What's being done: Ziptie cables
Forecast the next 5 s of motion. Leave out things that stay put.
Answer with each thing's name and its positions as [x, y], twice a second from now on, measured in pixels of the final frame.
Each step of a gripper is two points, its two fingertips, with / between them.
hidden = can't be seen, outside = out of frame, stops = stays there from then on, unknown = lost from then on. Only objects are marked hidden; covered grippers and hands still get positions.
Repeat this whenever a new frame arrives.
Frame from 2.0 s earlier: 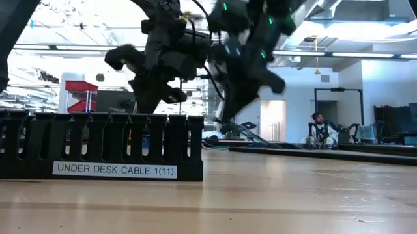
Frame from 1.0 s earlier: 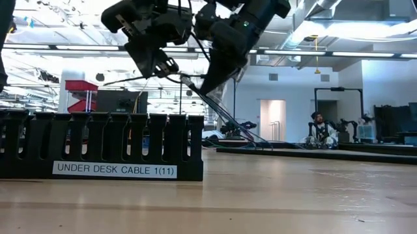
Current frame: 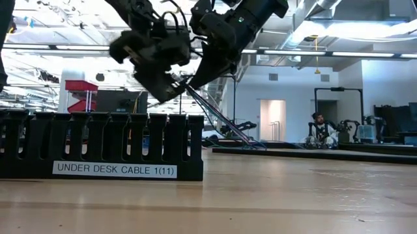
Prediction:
bundle of multicolored cables: [216, 112] [218, 116] [225, 130] [227, 136] [231, 143] [236, 144] [236, 143] [236, 142] [237, 141] [235, 133] [221, 98]
black zip tie: [175, 95] [201, 108] [202, 114] [206, 124] [210, 141] [215, 142] [213, 140] stops
left gripper: [161, 103]/[164, 101] [194, 118]/[197, 116] [199, 117]/[202, 115] [200, 129]/[204, 127] [204, 143]/[207, 141] [212, 143]/[216, 141] [211, 138]/[214, 136] [211, 137]/[214, 135] [212, 137]/[215, 135] [208, 135]/[212, 132] [207, 143]/[211, 140]
right gripper: [188, 87]/[191, 90] [188, 92]/[192, 94] [199, 113]/[202, 115] [202, 117]/[207, 119] [225, 131]/[232, 133] [216, 122]/[226, 127] [219, 129]/[232, 132] [222, 137]/[233, 139] [224, 145]/[232, 146] [216, 139]/[222, 141] [195, 96]/[200, 99]

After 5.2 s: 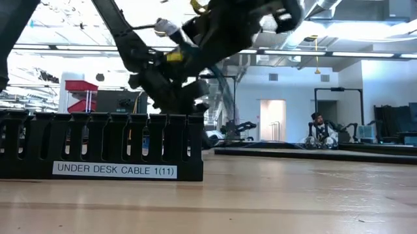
bundle of multicolored cables: [212, 78] [212, 98] [214, 104] [215, 107] [212, 132] [210, 151] stops
left gripper: [208, 149]/[212, 146] [207, 151]/[210, 148] [207, 150]/[211, 148] [209, 149]/[212, 147] [210, 148]/[213, 146] [210, 148]/[213, 146] [205, 126]/[208, 123] [188, 120]/[193, 117] [181, 87]/[184, 85] [175, 59]/[178, 57] [165, 74]/[170, 71]
right gripper: [184, 72]/[190, 75] [177, 96]/[182, 100] [182, 104]/[188, 108] [186, 107]/[191, 111] [186, 90]/[192, 92] [225, 80]/[230, 81] [239, 91]/[241, 98] [236, 95]/[238, 100] [245, 93]/[244, 104] [255, 88]/[253, 104] [260, 82]/[261, 93]

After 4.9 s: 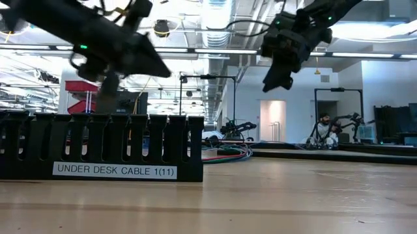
left gripper: [167, 77]/[171, 74] [160, 60]/[165, 56] [154, 42]/[158, 38] [141, 34]/[145, 30] [137, 44]/[141, 40] stops
right gripper: [263, 82]/[264, 92] [246, 83]/[250, 98] [230, 84]/[236, 104] [210, 95]/[222, 119] [201, 106]/[213, 134] [201, 106]/[210, 133] [203, 113]/[213, 141] [206, 122]/[216, 146] [209, 133]/[217, 149] [213, 144]/[218, 152] [211, 143]/[215, 147]

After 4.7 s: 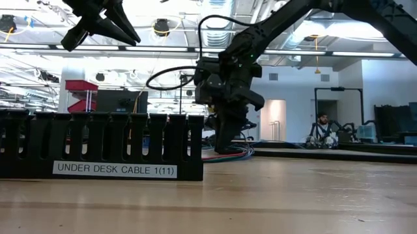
bundle of multicolored cables: [211, 151] [205, 150] [196, 135] [192, 125] [187, 117] [183, 111] [180, 110] [177, 108] [175, 106] [173, 104] [176, 101]
black zip tie: [210, 144] [199, 136] [176, 93] [172, 77] [168, 63] [164, 54] [162, 50] [161, 47] [160, 45] [162, 43] [165, 40]
left gripper: [136, 45]/[141, 42] [136, 45]/[141, 42] [137, 41]/[141, 37] [142, 56]/[147, 51] [148, 65]/[151, 61] [152, 65]/[155, 61] [155, 57]/[160, 51] [159, 49]/[164, 42] [162, 50]/[168, 43] [163, 48]/[168, 44] [158, 21]/[161, 19]
right gripper: [214, 149]/[219, 153] [209, 140]/[213, 143] [196, 112]/[199, 114] [189, 98]/[192, 101] [181, 84]/[184, 87] [176, 75]/[178, 78] [174, 72]/[176, 76] [171, 70]/[174, 73] [169, 67]/[172, 70] [167, 64]/[170, 67] [167, 61]/[169, 64]

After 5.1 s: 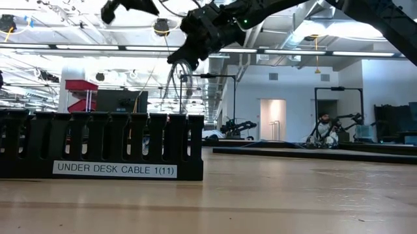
bundle of multicolored cables: [176, 101] [158, 99] [169, 101] [191, 114] [208, 128] [205, 145] [205, 145] [205, 145] [205, 145] [205, 145] [200, 141]
black zip tie: [166, 39] [154, 29] [155, 40] [185, 72] [212, 106] [222, 142] stops
left gripper: [157, 16]/[160, 14] [139, 4]/[141, 2] [126, 24]/[129, 21] [105, 50]/[109, 47] [88, 72]/[93, 70] [86, 79]/[91, 77] [97, 93]/[102, 91] [141, 105]/[145, 102] [153, 129]/[160, 127] [137, 146]/[147, 144] [141, 133]/[149, 131]
right gripper: [167, 60]/[169, 64] [161, 50]/[163, 54] [175, 54]/[178, 58] [196, 79]/[199, 81] [220, 99]/[224, 101] [260, 105]/[265, 110] [233, 99]/[236, 100] [253, 67]/[257, 69] [268, 52]/[270, 54] stops

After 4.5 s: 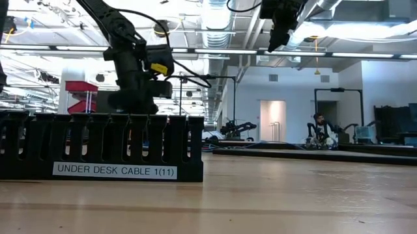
bundle of multicolored cables: [205, 145] [200, 141] [194, 137] [193, 130] [210, 111] [227, 92] [248, 80] [233, 76] [181, 75] [169, 83] [154, 94]
black zip tie: [222, 142] [220, 143] [218, 143] [218, 141] [224, 129] [231, 118] [245, 117] [251, 123] [236, 121] [230, 123] [223, 124]
left gripper: [137, 146]/[147, 144] [141, 133]/[149, 131] [146, 119]/[152, 118] [154, 101]/[158, 100] [177, 62]/[181, 62] [199, 23]/[203, 23] [212, 0]/[216, 0] outside [86, 11]/[91, 10] [89, 27]/[94, 26] outside
right gripper: [267, 50]/[270, 52] [266, 50]/[269, 52] [264, 49]/[267, 51] [263, 49]/[266, 52] [262, 52]/[266, 56] [262, 54]/[266, 60] [265, 57]/[268, 63] [266, 57]/[270, 64] [262, 54]/[266, 62] [262, 52]/[266, 61] [263, 49]/[266, 58]

